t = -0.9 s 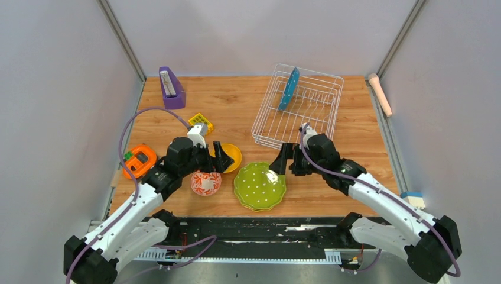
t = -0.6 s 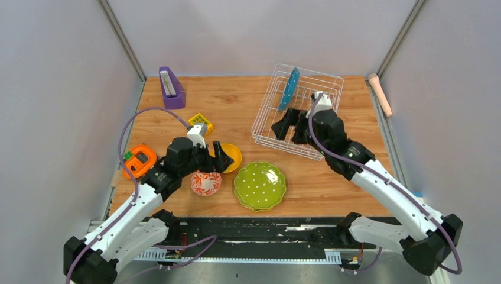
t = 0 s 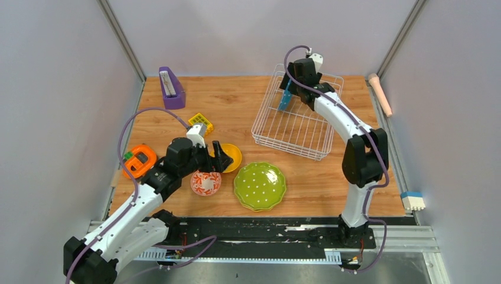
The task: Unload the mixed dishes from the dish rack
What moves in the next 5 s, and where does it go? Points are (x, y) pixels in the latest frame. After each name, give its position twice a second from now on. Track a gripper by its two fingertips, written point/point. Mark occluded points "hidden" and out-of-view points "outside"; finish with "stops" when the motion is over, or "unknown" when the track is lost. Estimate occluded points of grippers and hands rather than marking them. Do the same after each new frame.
blue polka-dot plate: (288, 89) (288, 89) (288, 90) (291, 86) (292, 89) (278, 148) (275, 176) (276, 187) (268, 187) (261, 185) (256, 184)
robot's right gripper: (286, 84)/(303, 90) (289, 90)/(294, 92) (289, 88)/(295, 89) (293, 80)/(298, 81) (303, 74)/(309, 75) (284, 140)/(287, 140) (283, 168)/(286, 169) (285, 179)/(288, 181) (277, 180)/(281, 182) (273, 176)/(286, 182) (267, 179)/(283, 182)

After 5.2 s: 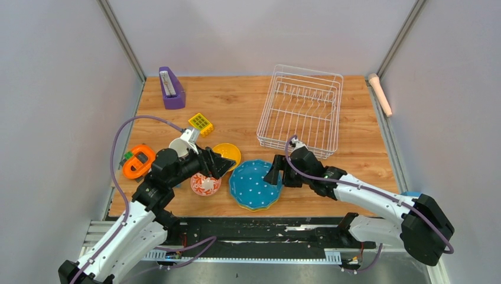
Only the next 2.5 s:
robot's left gripper: (221, 155)/(235, 161) (221, 155)/(235, 161) (221, 155)/(235, 161) (219, 155)/(234, 160) (194, 149)/(214, 146) (170, 150)/(192, 143)
robot's right gripper: (264, 180)/(280, 181) (265, 179)/(281, 179) (264, 177)/(282, 176) (264, 173)/(282, 171) (293, 140)/(316, 147) (314, 133)/(338, 142)

